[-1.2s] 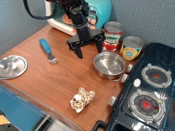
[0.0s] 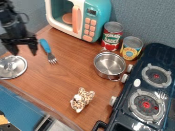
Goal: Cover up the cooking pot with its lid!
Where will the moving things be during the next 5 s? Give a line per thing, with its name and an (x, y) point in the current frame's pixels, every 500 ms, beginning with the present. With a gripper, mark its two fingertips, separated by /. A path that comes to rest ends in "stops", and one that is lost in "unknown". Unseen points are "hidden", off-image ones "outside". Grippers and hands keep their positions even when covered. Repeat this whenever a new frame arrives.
silver pot lid: (10, 67) (10, 67) (10, 67) (10, 67) (10, 67) (10, 67) (20, 65) (52, 56) (92, 53) (110, 58) (112, 60)
black robot gripper: (16, 55)/(34, 55) (9, 61)/(26, 61) (3, 67)/(17, 67) (2, 68)/(11, 69) (4, 67)/(10, 67) (8, 67)/(11, 67) (18, 64)/(21, 64) (49, 55)/(53, 54) (90, 53)/(93, 53) (107, 58)/(111, 58) (110, 60)/(113, 61)

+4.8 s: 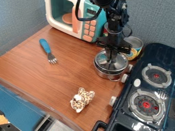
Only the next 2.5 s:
black robot gripper: (109, 60)/(112, 61) (110, 62)/(114, 62) (109, 63)/(114, 64) (105, 61)/(116, 64) (103, 53)/(121, 57) (99, 45)/(118, 50)

